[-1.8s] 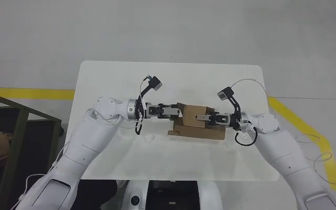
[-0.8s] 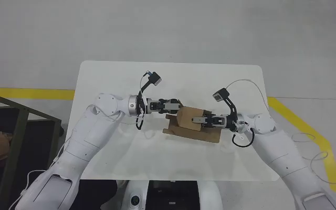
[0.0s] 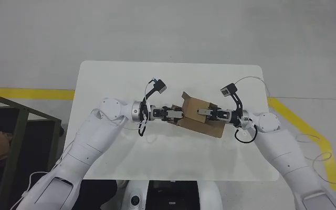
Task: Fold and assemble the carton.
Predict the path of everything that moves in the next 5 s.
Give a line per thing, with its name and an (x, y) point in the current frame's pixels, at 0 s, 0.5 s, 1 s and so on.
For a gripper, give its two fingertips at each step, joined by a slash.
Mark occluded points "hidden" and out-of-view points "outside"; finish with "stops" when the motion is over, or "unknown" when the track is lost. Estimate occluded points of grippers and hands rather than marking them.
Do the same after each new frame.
brown cardboard carton: (198, 116) (201, 106) (199, 102) (197, 102) (198, 103) (201, 103) (206, 104) (205, 110) (201, 117) (202, 119) (204, 120)
robot's left gripper: (182, 116)/(182, 115) (184, 118)/(184, 118) (187, 119)/(187, 118) (185, 113)/(185, 112) (186, 117)/(186, 116) (186, 117)/(186, 116) (179, 112)/(178, 111) (166, 104)/(165, 101) (173, 108)/(172, 105) (179, 107)/(172, 112) (178, 106)/(171, 114)
robot's right gripper: (197, 111)/(197, 111) (200, 101)/(200, 101) (198, 99)/(198, 100) (193, 105)/(193, 105) (191, 107)/(191, 107) (190, 107)/(190, 107) (203, 100)/(203, 100) (202, 111)/(202, 111) (199, 121)/(199, 121) (203, 119)/(203, 119) (206, 119)/(206, 119)

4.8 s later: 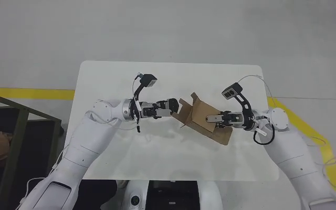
brown cardboard carton: (204, 119) (203, 122) (203, 125) (201, 124) (201, 124) (200, 124) (198, 123) (200, 123) (199, 125) (197, 125) (196, 125)
robot's left gripper: (178, 106)/(171, 114) (177, 108)/(172, 116) (171, 99)/(168, 123) (169, 99)/(170, 132) (170, 98)/(171, 132) (167, 99)/(171, 131) (168, 114)/(170, 146) (177, 117)/(176, 151) (184, 116)/(180, 153) (184, 114)/(179, 152) (181, 111)/(177, 148)
robot's right gripper: (206, 119)/(206, 119) (204, 123)/(204, 123) (203, 125)/(203, 125) (202, 125)/(201, 125) (201, 125)/(201, 125) (200, 123)/(200, 123) (198, 122)/(198, 123) (198, 123)/(198, 123) (195, 125)/(195, 126) stops

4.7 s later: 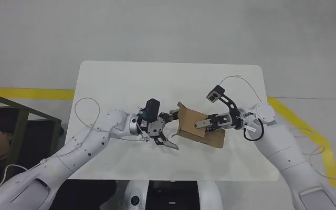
brown cardboard carton: (196, 125) (196, 125) (196, 126) (195, 127) (195, 128) (194, 128) (194, 130) (191, 134) (191, 134) (192, 133) (192, 132)
robot's left gripper: (182, 113)/(178, 150) (182, 112)/(178, 146) (182, 117)/(181, 133) (177, 113)/(177, 129) (180, 113)/(179, 130) (180, 113)/(180, 130) (171, 105)/(172, 119) (170, 96)/(172, 107) (177, 103)/(178, 115) (179, 110)/(180, 121) (178, 113)/(179, 123)
robot's right gripper: (195, 126)/(195, 126) (194, 126)/(194, 126) (193, 127)/(193, 127) (193, 128)/(193, 128) (192, 129)/(192, 129) (192, 129)/(192, 129) (192, 130)/(192, 130) (188, 136)/(188, 136) (189, 135)/(189, 135) (190, 132)/(190, 132) (190, 131)/(190, 131)

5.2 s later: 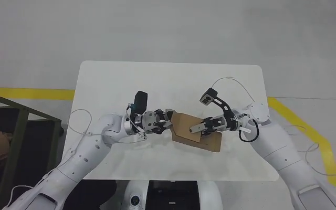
robot's left gripper: (179, 114)/(180, 124) (180, 110)/(181, 120) (170, 105)/(171, 116) (165, 103)/(161, 124) (161, 125)/(158, 133) (169, 122)/(172, 130) (169, 116)/(174, 123) (162, 119)/(167, 125) (158, 120)/(163, 123) (160, 122)/(167, 125) (163, 118)/(170, 122)

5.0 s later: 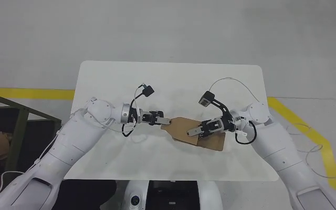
robot's left gripper: (163, 118)/(170, 122) (167, 120)/(172, 123) (167, 124)/(173, 129) (166, 125)/(172, 129) (170, 124)/(176, 129) stops

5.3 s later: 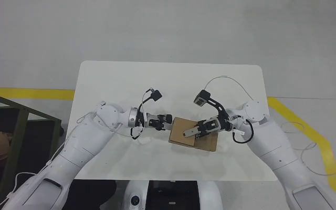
brown cardboard carton: (189, 134) (190, 134) (191, 133) (185, 133) (182, 135) (180, 136) (177, 134) (176, 131) (176, 130) (176, 129) (177, 127)
robot's left gripper: (172, 121)/(177, 129) (160, 115)/(166, 129) (157, 109)/(161, 137) (157, 109)/(161, 140) (157, 108)/(161, 138) (156, 113)/(159, 143) (155, 115)/(158, 146) (154, 115)/(157, 146) (156, 116)/(162, 147) (162, 117)/(170, 147) (163, 114)/(168, 143)
robot's right gripper: (183, 135)/(183, 135) (183, 135)/(183, 135) (184, 133)/(184, 133) (175, 133)/(175, 133) (175, 135)/(175, 135) (170, 135)/(170, 135) (168, 134)/(168, 134) (174, 121)/(179, 126) (181, 123)/(183, 127) (183, 123)/(182, 126) (187, 124)/(182, 127)

